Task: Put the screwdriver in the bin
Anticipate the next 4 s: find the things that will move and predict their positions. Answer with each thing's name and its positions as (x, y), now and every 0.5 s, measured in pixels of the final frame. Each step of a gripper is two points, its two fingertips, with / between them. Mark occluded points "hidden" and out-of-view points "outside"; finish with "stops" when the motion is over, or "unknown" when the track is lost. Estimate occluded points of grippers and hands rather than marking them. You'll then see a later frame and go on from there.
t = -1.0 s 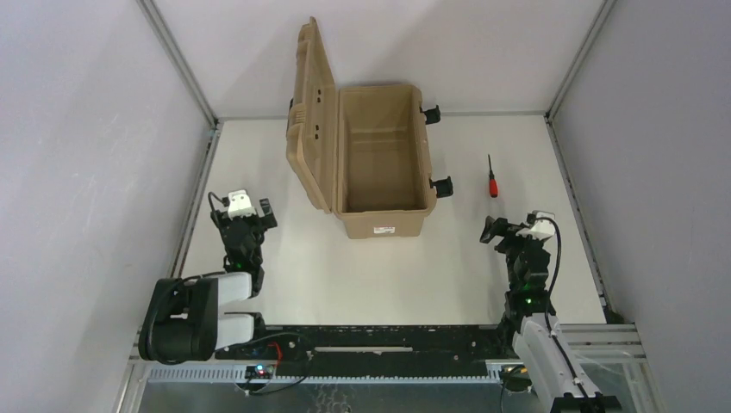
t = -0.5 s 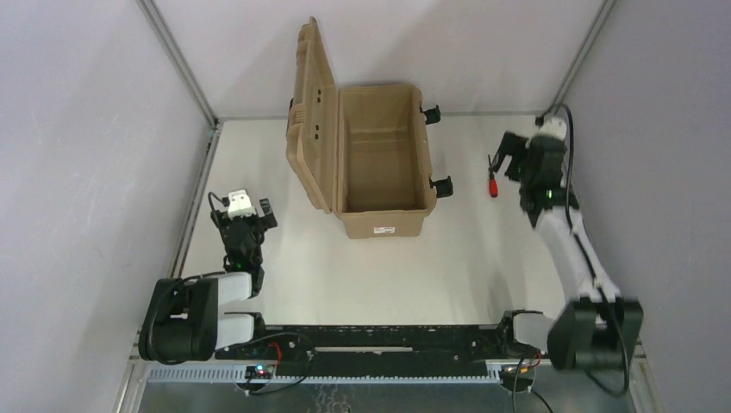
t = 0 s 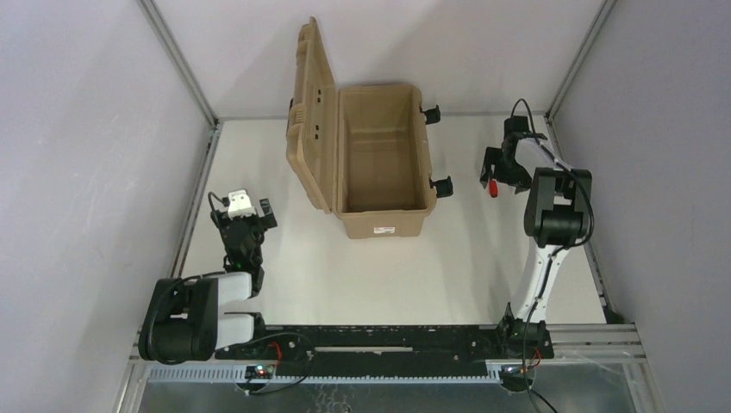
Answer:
red-handled screwdriver: (492, 178) (499, 169) (508, 152) (452, 119) (391, 108) (385, 152) (386, 166) stops
right gripper: (483, 186)/(516, 191) (493, 179)/(513, 183) (504, 165)/(514, 167) (449, 139)/(458, 141) (389, 127)/(398, 129) (382, 164)/(392, 165) (381, 170)/(395, 169) (410, 136)/(430, 137) (489, 117)/(508, 120)

